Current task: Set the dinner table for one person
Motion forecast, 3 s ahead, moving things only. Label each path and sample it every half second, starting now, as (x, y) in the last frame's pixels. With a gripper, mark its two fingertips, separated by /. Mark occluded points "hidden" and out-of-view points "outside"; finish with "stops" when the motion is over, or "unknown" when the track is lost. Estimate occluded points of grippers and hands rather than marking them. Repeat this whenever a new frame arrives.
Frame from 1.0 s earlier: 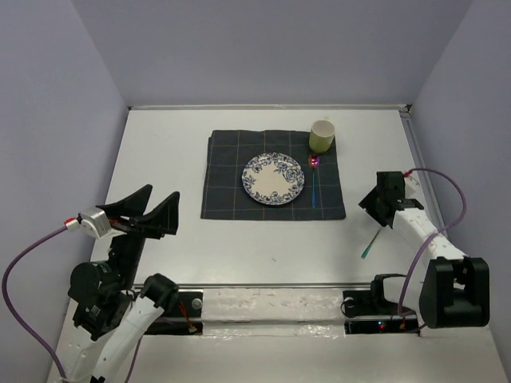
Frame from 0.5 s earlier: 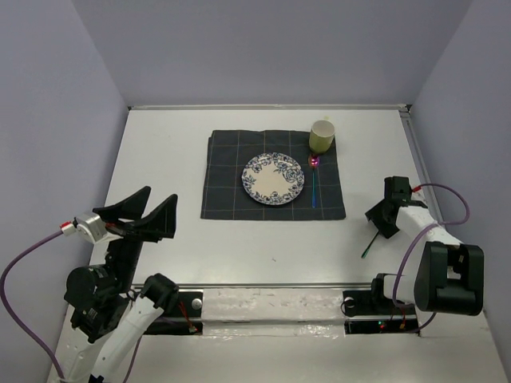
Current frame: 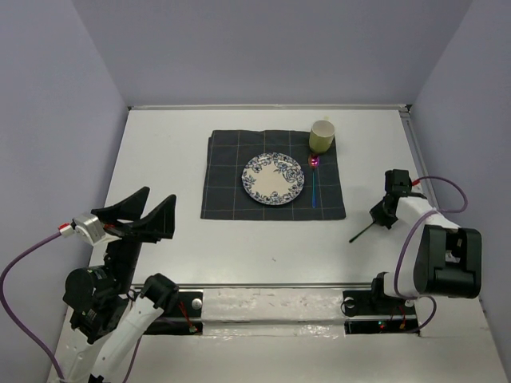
iridescent green fork: (374, 223) (312, 185) (228, 173) (226, 181) (229, 183) stops
robot's left gripper: (148, 186)/(173, 193) (150, 184)/(175, 191) (154, 182)/(181, 187) (155, 182)/(181, 187) (155, 182)/(182, 187) (154, 179)/(182, 181) (165, 174)/(193, 176)
robot's right gripper: (374, 220)/(374, 220) (312, 174)/(312, 174) (224, 165)/(224, 165) (226, 174)/(226, 174) (223, 177)/(233, 178) (227, 161)/(252, 160) (308, 206)/(330, 200)

